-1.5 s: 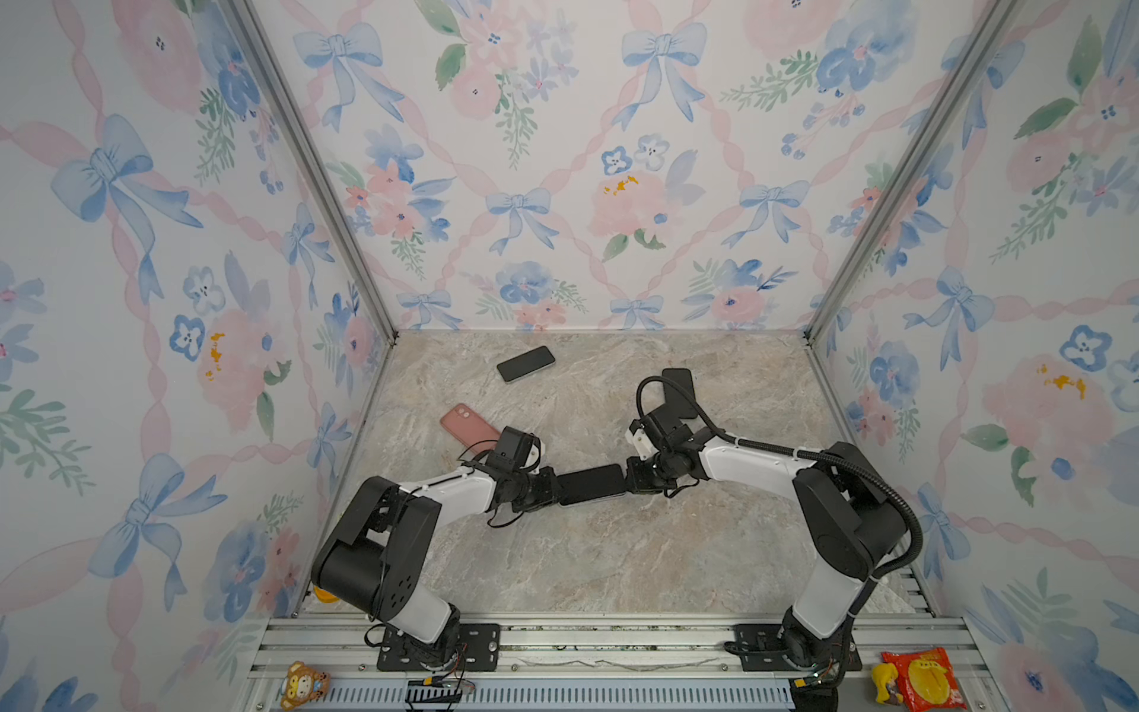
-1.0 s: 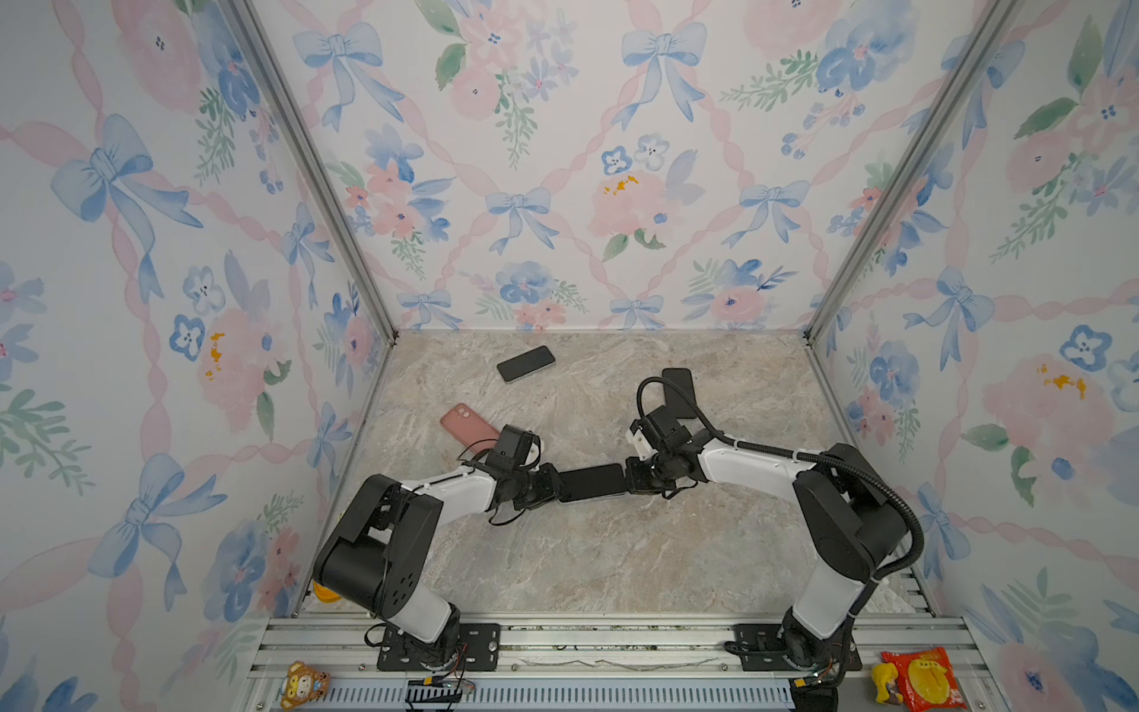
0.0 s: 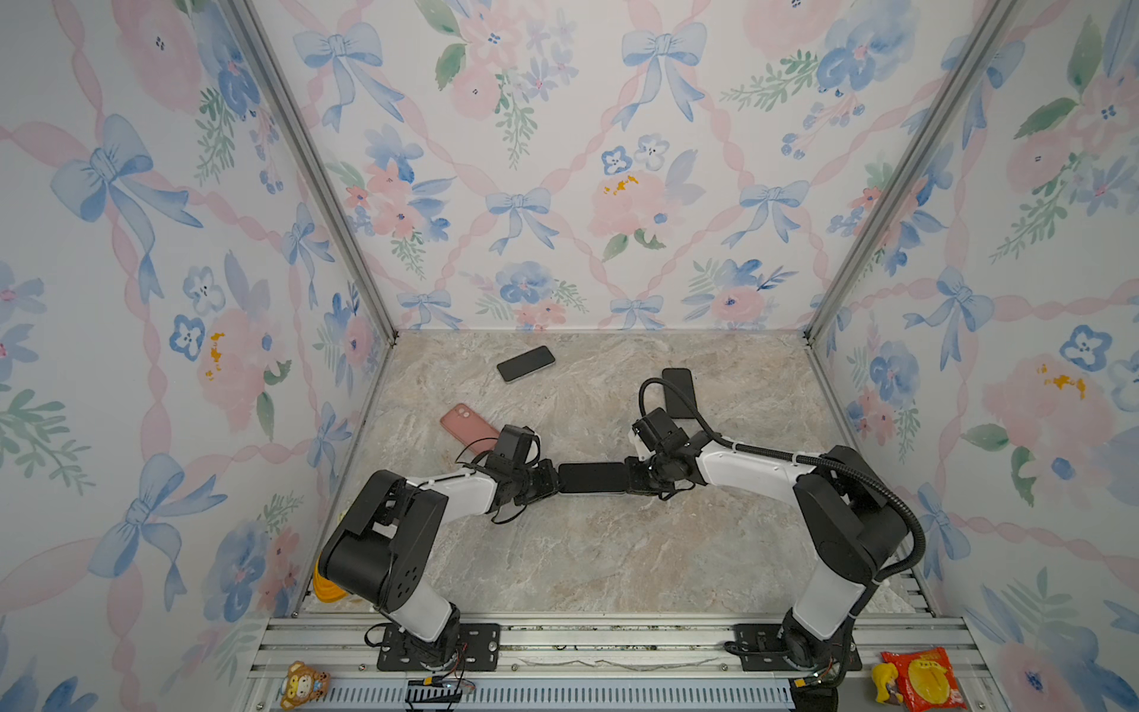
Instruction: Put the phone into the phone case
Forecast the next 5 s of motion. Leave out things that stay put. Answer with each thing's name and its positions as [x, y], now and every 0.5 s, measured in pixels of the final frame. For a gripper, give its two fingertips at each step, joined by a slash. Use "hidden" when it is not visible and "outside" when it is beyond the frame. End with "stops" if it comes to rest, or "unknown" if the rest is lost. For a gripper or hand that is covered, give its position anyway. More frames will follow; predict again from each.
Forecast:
robot's left gripper: [561, 487]/[567, 485] [557, 491]/[569, 486] [560, 511]/[575, 505] [574, 511]/[585, 506] [585, 496]/[592, 493] [584, 501]/[595, 496] [578, 525]/[590, 520] stops
robot's right gripper: [621, 491]/[624, 491] [618, 491]/[629, 490] [592, 467]/[614, 460] [595, 478]/[613, 472] [609, 500]/[620, 497] [611, 506]/[620, 507] [611, 506]/[623, 508] [609, 511]/[624, 513] stops

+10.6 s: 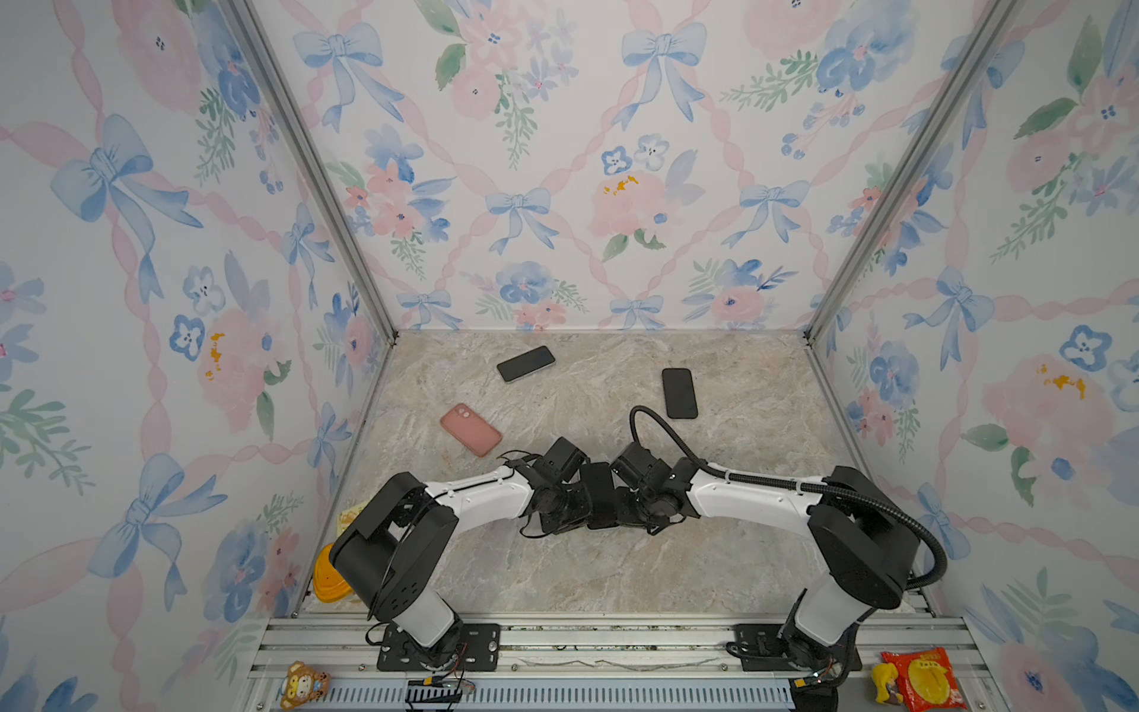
black phone in dark case: [600, 495] [600, 495] [601, 495] [604, 495] [605, 496] [605, 497] [604, 498] [621, 467] [640, 428] [648, 402] [646, 396]
robot's left gripper: [583, 523]/[590, 520] [574, 472]/[584, 468] [580, 485]/[590, 483] [585, 486]/[589, 486] [553, 492]/[574, 486] [530, 505]/[567, 492] [527, 505]/[564, 491] [531, 494]/[567, 481] [555, 467]/[590, 455] [565, 455]/[599, 443] [566, 456]/[600, 444]
robot's right gripper: [620, 516]/[628, 517] [614, 468]/[627, 468] [605, 471]/[617, 472] [608, 471]/[614, 471] [591, 485]/[625, 481] [583, 501]/[623, 494] [584, 506]/[618, 499] [600, 490]/[632, 485] [625, 418]/[656, 417] [636, 404]/[664, 403] [630, 397]/[658, 396]

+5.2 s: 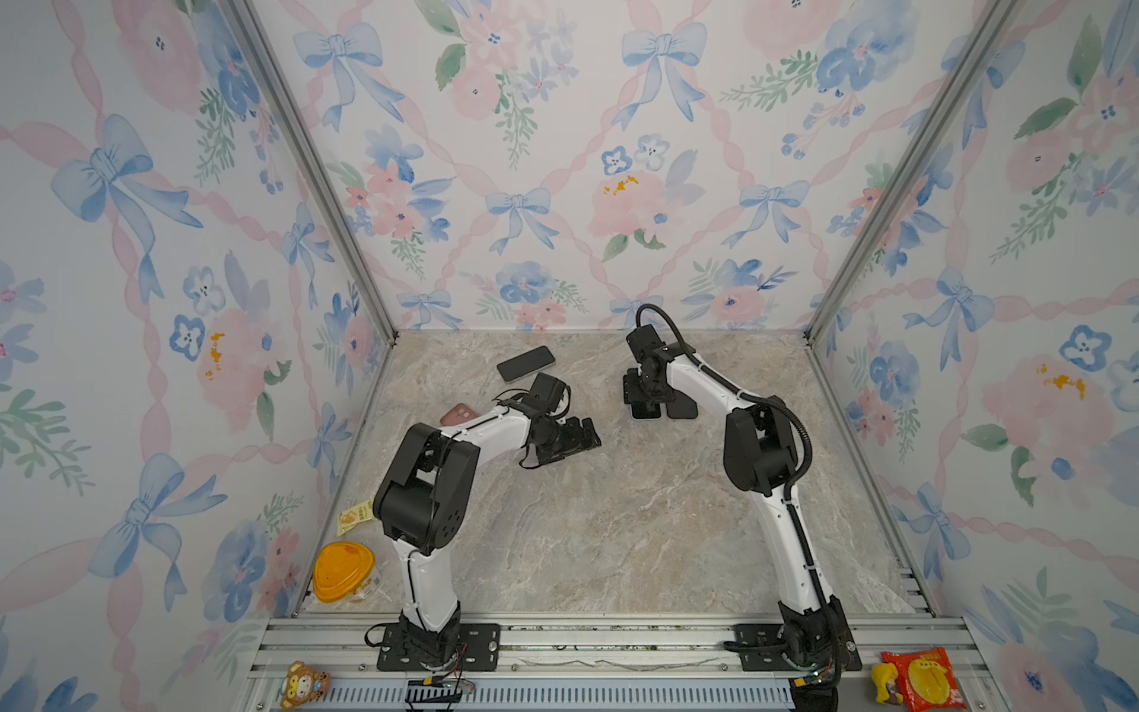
robot's left gripper: [566, 456]/[599, 444] [564, 458]/[597, 446] [562, 459]/[596, 447] [560, 460]/[595, 447] [560, 460]/[595, 447] [559, 460]/[594, 447] [541, 441]/[574, 428] [517, 348]/[549, 335] [507, 341]/[535, 329] [515, 347]/[539, 338] [520, 352]/[543, 346]
robot's right gripper: [630, 397]/[658, 396] [633, 398]/[660, 397] [633, 395]/[661, 396] [633, 395]/[660, 396] [631, 394]/[662, 395] [630, 389]/[661, 391] [627, 398]/[662, 399] [594, 441]/[628, 436] stops

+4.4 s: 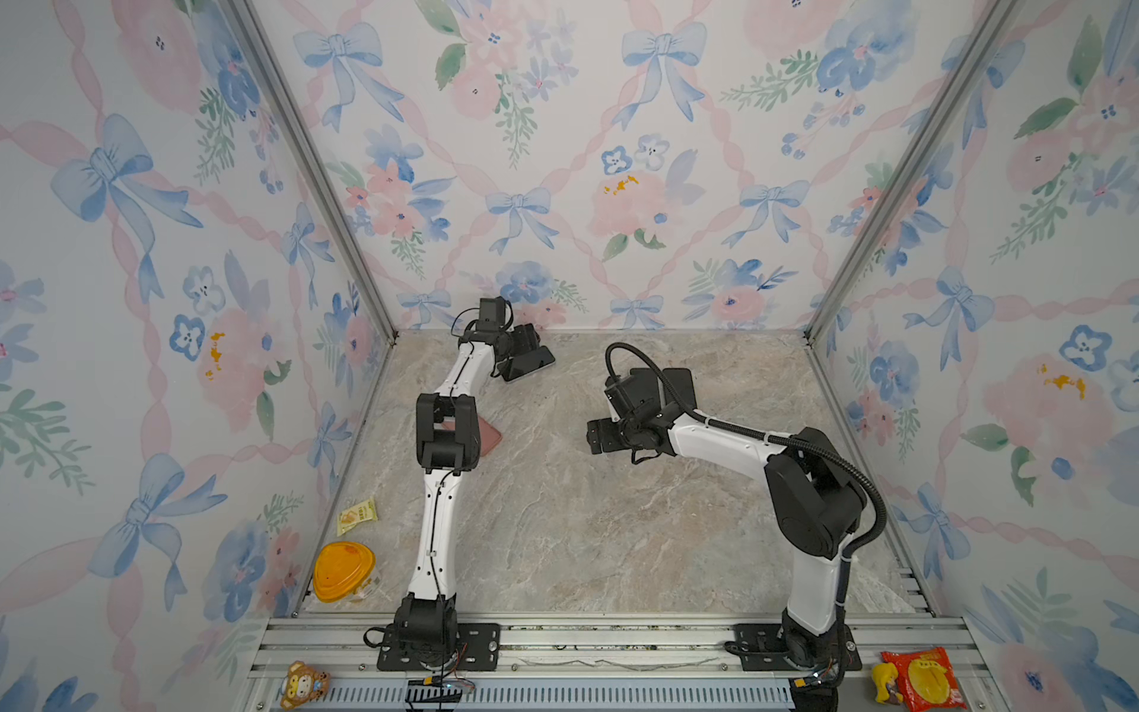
black phone with silver edge: [525, 363] [525, 363] [540, 373] [553, 401] [551, 421] [547, 426] [544, 429] [542, 429] [546, 428] stops
robot's left gripper: [513, 346]/[539, 337] [520, 352]/[542, 345] [533, 362]/[553, 357] [562, 383]/[581, 381] [564, 417]/[582, 413] [520, 428]/[539, 417] [504, 451]/[525, 435] [502, 458]/[523, 441] [505, 453]/[526, 436] [518, 435]/[533, 418] [534, 417]/[539, 409]
robot's right gripper: [589, 437]/[624, 431] [590, 437]/[626, 431] [591, 436]/[627, 430] [596, 433]/[631, 427] [586, 437]/[617, 428] [554, 438]/[581, 416] [543, 438]/[568, 414] [544, 447]/[569, 423] [551, 448]/[570, 428] stops

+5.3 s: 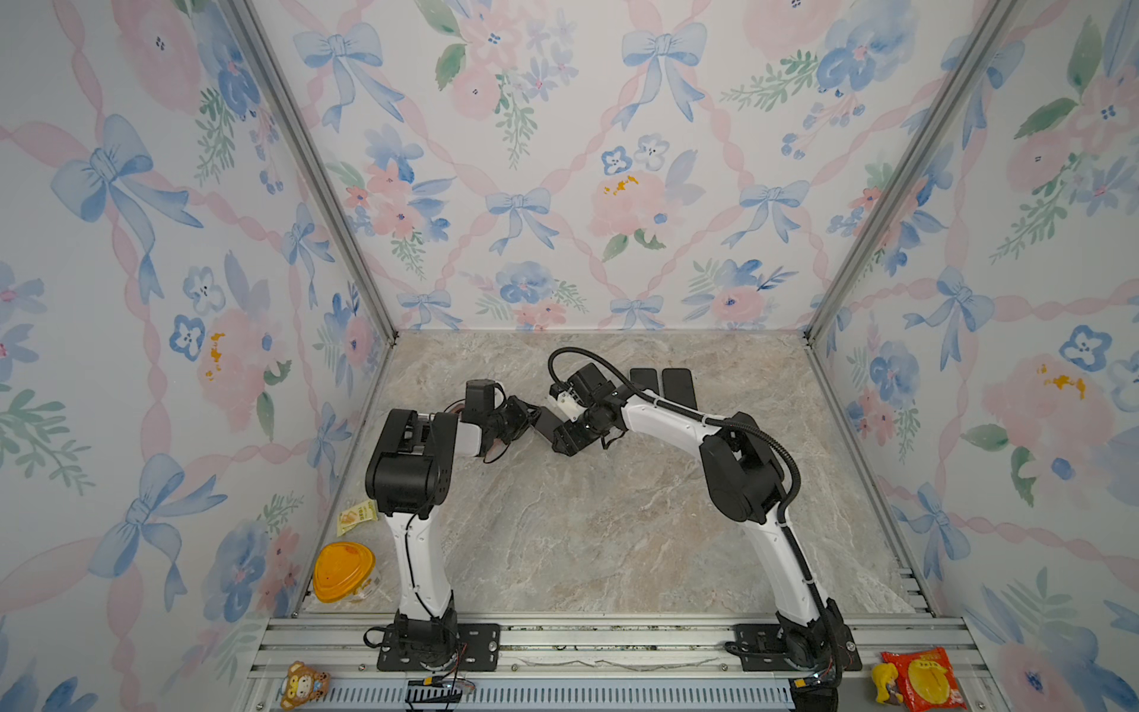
black phone with silver edge: [553, 429] [555, 431] [561, 434] [562, 434] [568, 420] [568, 413] [569, 411] [569, 408] [580, 412] [591, 426] [595, 461]
robot's left gripper: [537, 416]/[541, 410] [540, 417]/[542, 414] [544, 415]/[545, 413] [544, 418]/[545, 416] [548, 402]/[548, 401] [548, 397]/[548, 395] [547, 393]/[547, 392] [550, 392]/[550, 390] [549, 413]/[551, 401] [540, 429]/[549, 413] [555, 433]/[567, 422]
robot's right gripper: [555, 450]/[575, 436] [556, 451]/[576, 436] [565, 452]/[593, 436] [607, 410]/[618, 428] [597, 406]/[600, 427] [596, 419]/[600, 437] [588, 420]/[589, 429] [585, 419]/[585, 424] [588, 420]/[589, 423] [618, 410]/[619, 411] [623, 451]/[625, 451]

